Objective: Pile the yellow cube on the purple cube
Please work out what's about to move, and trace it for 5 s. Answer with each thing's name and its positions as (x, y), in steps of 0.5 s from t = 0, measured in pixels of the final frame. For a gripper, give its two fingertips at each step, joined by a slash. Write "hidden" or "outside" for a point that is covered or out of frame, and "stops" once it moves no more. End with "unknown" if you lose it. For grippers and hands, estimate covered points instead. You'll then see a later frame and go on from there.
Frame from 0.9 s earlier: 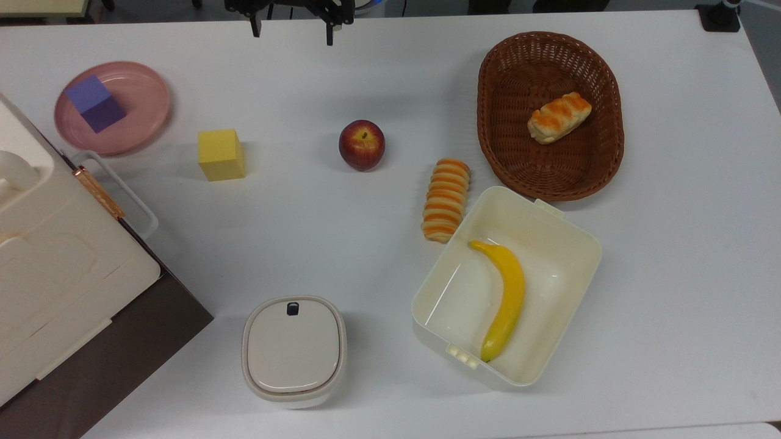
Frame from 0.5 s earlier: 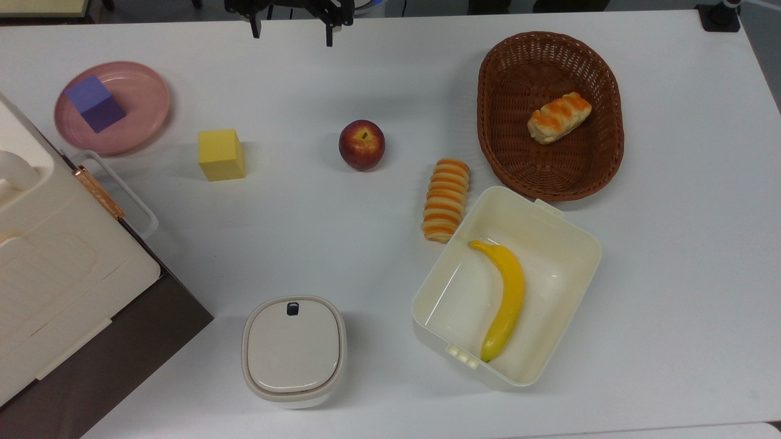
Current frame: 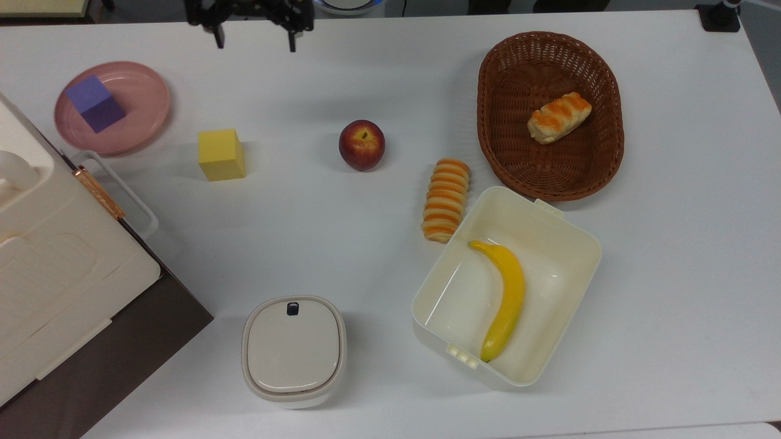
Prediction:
yellow cube: (222, 155) (222, 155) (222, 155) (226, 155) (169, 127) (120, 90) (84, 73) (67, 74) stops
gripper: (225, 43)/(291, 47) (201, 86)/(261, 85) (193, 130)/(247, 129) (205, 146)/(244, 145) (150, 116)/(181, 115) (95, 70)/(129, 68) (63, 63)/(97, 61) (41, 62)/(87, 59) (34, 64)/(92, 60) (44, 51)/(106, 52) (163, 78)/(227, 89)

